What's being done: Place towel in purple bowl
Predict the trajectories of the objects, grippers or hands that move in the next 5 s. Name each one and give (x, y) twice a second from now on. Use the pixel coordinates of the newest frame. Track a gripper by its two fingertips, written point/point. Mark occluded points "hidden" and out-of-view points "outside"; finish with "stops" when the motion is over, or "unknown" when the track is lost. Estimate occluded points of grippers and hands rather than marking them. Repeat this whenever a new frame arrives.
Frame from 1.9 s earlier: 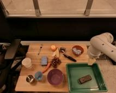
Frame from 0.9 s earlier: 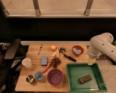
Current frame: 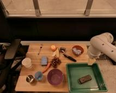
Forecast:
robot's right gripper: (89, 65)/(86, 54) (89, 64)/(86, 54) (82, 57)/(79, 47) (76, 54)/(74, 45) (75, 54)/(73, 45) (76, 55)/(74, 46) (77, 56)/(76, 47) (79, 55)/(79, 46) (79, 54)/(79, 45) (78, 53)/(78, 45) (77, 54)/(77, 46)

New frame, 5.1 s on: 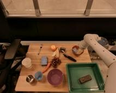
light blue towel: (77, 51) (77, 51) (77, 51) (76, 50) (70, 49) (65, 54) (64, 57) (63, 59) (59, 65) (55, 71) (53, 75)
robot's right gripper: (77, 54)/(77, 46) (77, 55)/(77, 48) (77, 52)/(77, 50) (77, 49)/(77, 49) (73, 47)/(73, 47) (66, 54)/(66, 53) (65, 57)/(65, 56) (65, 58)/(64, 57) (62, 65)/(61, 64) (57, 70)/(56, 69) (56, 73)/(55, 73)

